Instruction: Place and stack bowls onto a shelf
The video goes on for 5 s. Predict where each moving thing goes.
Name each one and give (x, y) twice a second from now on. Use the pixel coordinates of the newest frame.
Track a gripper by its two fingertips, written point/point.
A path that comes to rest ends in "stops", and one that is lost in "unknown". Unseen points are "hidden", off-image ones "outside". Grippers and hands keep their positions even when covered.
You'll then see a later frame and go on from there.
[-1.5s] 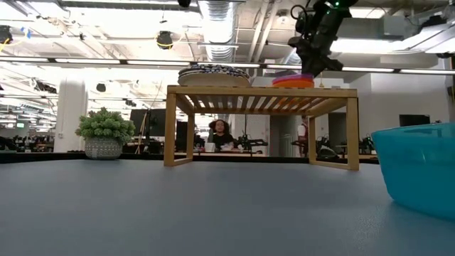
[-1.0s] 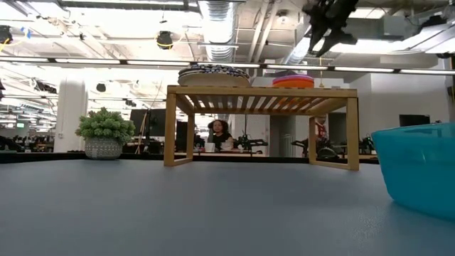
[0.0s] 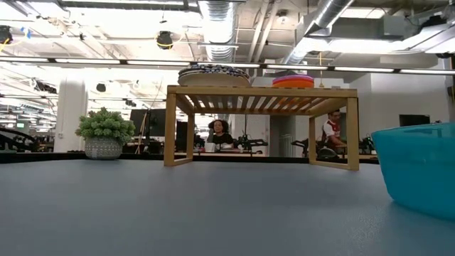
blue plastic bowl: (441, 171) (441, 171) (441, 171) (441, 171) (441, 171) (432, 171) (418, 171) (419, 171) (401, 127) (353, 17) (329, 42)
robot's right gripper: outside (449, 14)/(454, 24) outside outside outside outside outside outside (447, 174)/(449, 176) (370, 44)/(370, 45) (319, 44)/(319, 44)

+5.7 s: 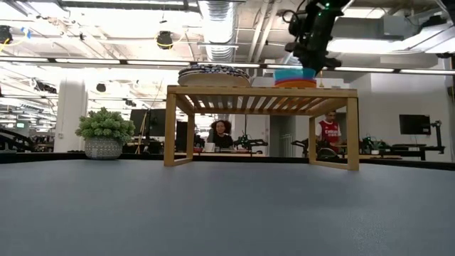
robot's left gripper: outside outside outside outside outside outside outside outside outside outside (112, 44)/(98, 24)
robot's right gripper: (305, 85)/(305, 85) (299, 86)/(305, 88) (302, 58)/(313, 64) (324, 1)/(331, 10) outside outside outside outside/(361, 4) outside (375, 18)/(359, 40) (369, 50)/(356, 69)

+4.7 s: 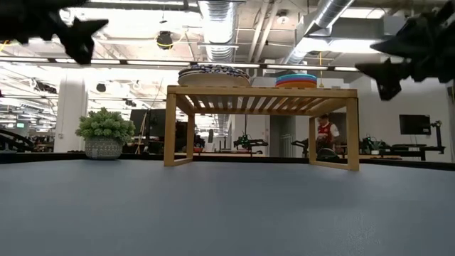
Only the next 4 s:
robot's left gripper: (106, 14)/outside (114, 43)/(101, 23) (114, 66)/(103, 48) stops
robot's right gripper: (370, 45)/(356, 65) (366, 55)/(354, 73) stops

